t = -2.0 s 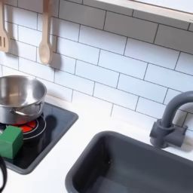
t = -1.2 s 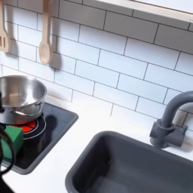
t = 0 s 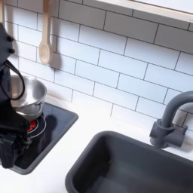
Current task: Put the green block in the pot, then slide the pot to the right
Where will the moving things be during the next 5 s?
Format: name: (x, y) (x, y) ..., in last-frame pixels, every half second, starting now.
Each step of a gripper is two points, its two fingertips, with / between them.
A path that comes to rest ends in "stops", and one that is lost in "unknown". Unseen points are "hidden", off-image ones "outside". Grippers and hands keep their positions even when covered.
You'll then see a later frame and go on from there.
green block: hidden (11, 142) (11, 142) (11, 142) (11, 142) (11, 142) (11, 142) (11, 142) (11, 142) (9, 142) (6, 142)
black robot gripper: (8, 167)/(0, 159) (8, 151)/(0, 143) (12, 139)/(0, 132) (14, 135)/(0, 128) (18, 134)/(0, 127) (19, 135)/(0, 128) (17, 138)/(0, 130) (18, 143)/(0, 135) (19, 148)/(0, 141) (17, 155)/(0, 147) (13, 155)/(0, 150)

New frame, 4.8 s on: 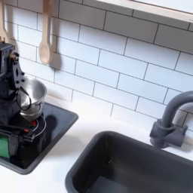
green block: (6, 142) (6, 143) (6, 143) hidden hidden hidden (0, 78) (1, 78) (3, 79) (11, 92) (16, 99)
black robot gripper: (13, 155)/(0, 150) (12, 156)/(0, 150) (10, 146)/(0, 141) (4, 124)/(0, 118) (0, 101)/(0, 96) (0, 89)/(0, 84) (2, 85)/(0, 80) (5, 84)/(0, 80) (8, 86)/(0, 81) (15, 88)/(0, 82) (19, 91)/(0, 85)

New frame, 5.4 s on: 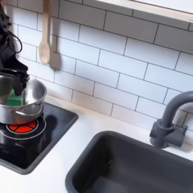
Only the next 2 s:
green block: (16, 99) (16, 100) (18, 103) (23, 110) (26, 113)
steel pot: (18, 100) (18, 100) (20, 104) (24, 111) (27, 114)
black robot gripper: (18, 95)/(0, 88) (18, 101)/(0, 95) (25, 110)/(3, 103) (35, 117)/(10, 110) (39, 119)/(14, 112)

